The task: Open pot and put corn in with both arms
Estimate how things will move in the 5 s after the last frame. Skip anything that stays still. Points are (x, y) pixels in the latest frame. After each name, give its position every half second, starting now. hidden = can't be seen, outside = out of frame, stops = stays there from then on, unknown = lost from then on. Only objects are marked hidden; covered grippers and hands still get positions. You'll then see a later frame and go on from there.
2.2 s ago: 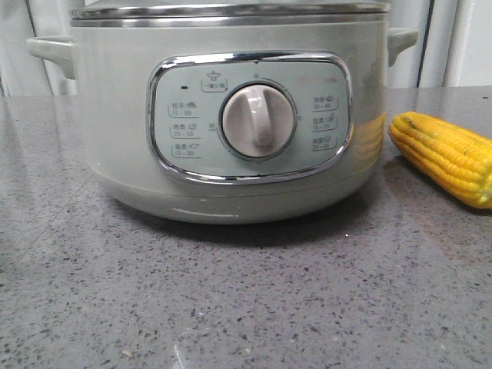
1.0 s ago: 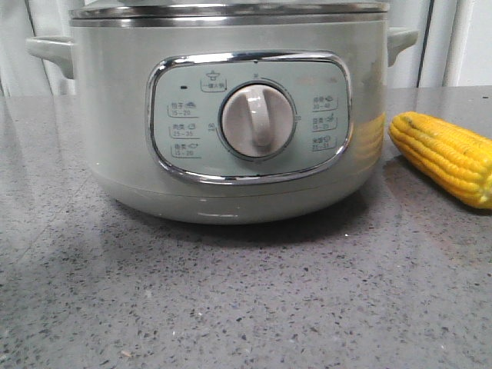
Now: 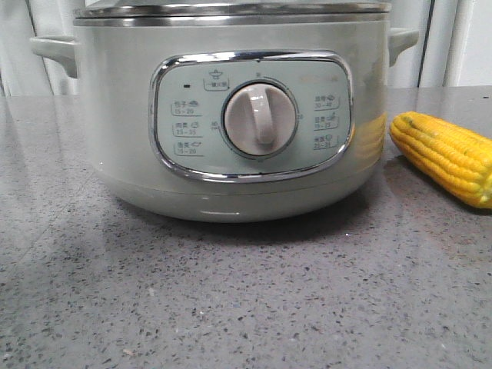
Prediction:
glass pot lid: (232, 7) hidden hidden hidden hidden hidden (18, 22) (5, 52) (12, 150) (37, 177) (38, 184)
yellow corn cob: (449, 158) (449, 158) (449, 158) (449, 158) (459, 130) (469, 102) hidden hidden hidden hidden hidden

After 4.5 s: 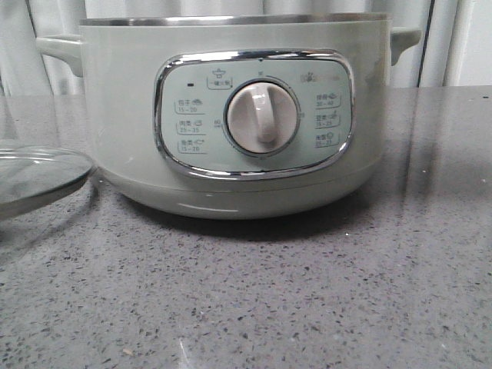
glass pot lid: (37, 177) (38, 184) (40, 191) stops

